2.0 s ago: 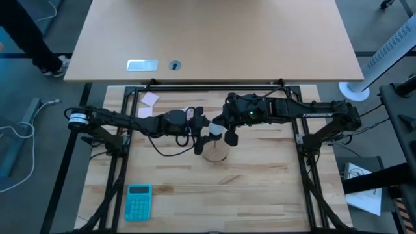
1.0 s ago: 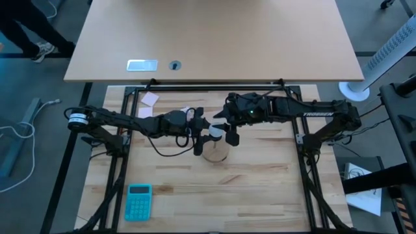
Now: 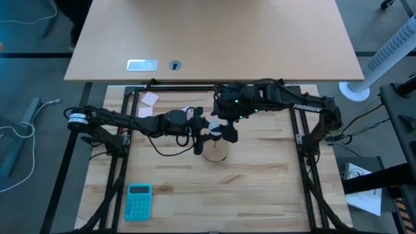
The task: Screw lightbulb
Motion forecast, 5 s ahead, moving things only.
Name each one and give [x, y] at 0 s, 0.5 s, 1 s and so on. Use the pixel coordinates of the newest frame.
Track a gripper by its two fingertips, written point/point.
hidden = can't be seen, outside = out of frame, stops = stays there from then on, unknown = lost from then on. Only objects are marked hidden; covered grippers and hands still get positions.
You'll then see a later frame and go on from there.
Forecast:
robot's right gripper: [212, 130]/[212, 116] [214, 120]/[214, 104] [212, 124]/[211, 110] [216, 125]/[216, 111] [214, 131]/[215, 118] [216, 130]/[215, 117] [217, 133]/[216, 121] [216, 133]/[215, 120] [215, 132]/[214, 117] stops

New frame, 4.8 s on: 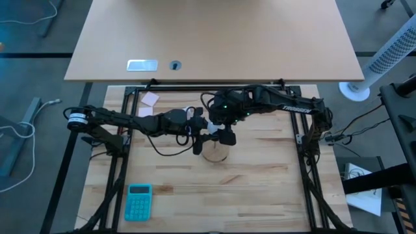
robot's left gripper: [219, 132]/[219, 138] [219, 132]/[219, 138] [219, 132]/[219, 138] [217, 129]/[218, 137] [215, 128]/[215, 138] [205, 122]/[206, 133] [196, 113]/[199, 122] [207, 135]/[208, 144] [216, 136]/[218, 144] [218, 132]/[219, 140] [219, 132]/[220, 138]

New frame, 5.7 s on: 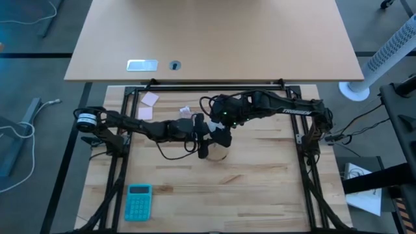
white light bulb: [214, 127] [215, 124] [215, 122] [216, 117] [216, 114] [217, 112] [217, 112] [217, 112] [218, 115] stops
round wooden lamp base: [215, 148] [215, 147] [214, 146] [213, 140] [209, 136] [205, 133] [200, 128] [197, 125] stops
clear lamp cord with white tag: [189, 115] [188, 115] [187, 114] [183, 113] [180, 112] [177, 112] [174, 109] stops
robot's left gripper: [219, 132]/[220, 138] [219, 130]/[220, 136] [218, 127]/[220, 133] [216, 121]/[219, 126] [215, 119]/[218, 125] [212, 115]/[215, 121] [210, 113]/[213, 119] stops
robot's right gripper: [213, 132]/[216, 121] [213, 130]/[217, 118] [212, 126]/[218, 116] [212, 120]/[219, 112] [212, 118]/[220, 110] [211, 115]/[221, 109] [211, 114]/[221, 111] [210, 112]/[221, 112] [212, 113]/[223, 115] [215, 112]/[225, 117] [215, 113]/[225, 119]

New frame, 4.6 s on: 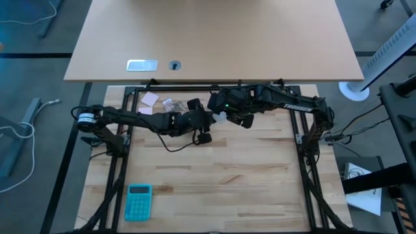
robot's left gripper: [212, 112]/[214, 119] [212, 112]/[214, 119] [216, 114]/[218, 121] [215, 114]/[217, 121] [216, 115]/[217, 122] [216, 115]/[217, 122] [215, 115]/[217, 122] [215, 115]/[217, 122] [215, 116]/[217, 123] [216, 116]/[217, 123] [217, 122]/[218, 129]
robot's right gripper: [215, 112]/[225, 117] [215, 113]/[225, 119] [215, 115]/[226, 119] [215, 115]/[227, 120] [215, 115]/[228, 121] [215, 113]/[229, 119] [215, 111]/[228, 118] [219, 108]/[232, 115] [223, 108]/[236, 112] [231, 134]/[227, 115] [232, 133]/[222, 121]

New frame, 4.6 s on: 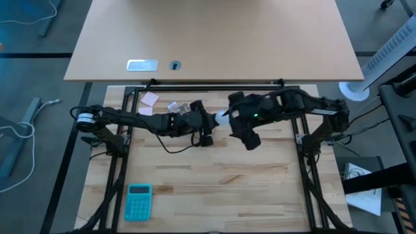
white light bulb: [222, 118] [222, 124] [223, 127] [223, 129] [223, 129] [222, 129] [221, 128] [221, 127] stops
robot's left gripper: [216, 116]/[218, 123] [218, 123]/[219, 130] [218, 124]/[219, 132] [218, 124]/[219, 132] [218, 125]/[219, 132] [218, 125]/[219, 132] [218, 124]/[218, 131] stops
robot's right gripper: [230, 133]/[223, 116] [233, 133]/[222, 121] [233, 135]/[222, 123] [228, 135]/[218, 123] [228, 134]/[219, 123] [226, 133]/[220, 123] [223, 134]/[221, 121] [219, 134]/[222, 121] [216, 127]/[224, 118] stops

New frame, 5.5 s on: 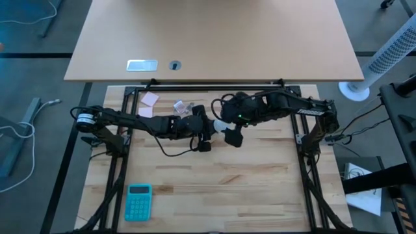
robot's right gripper: [222, 131]/[226, 115] [228, 134]/[218, 120] [226, 134]/[215, 121] [223, 132]/[216, 122] [221, 132]/[218, 120] [217, 132]/[219, 120] [215, 129]/[220, 119] [214, 126]/[222, 119] [214, 127]/[221, 112] [224, 134]/[215, 116] [226, 135]/[216, 118]

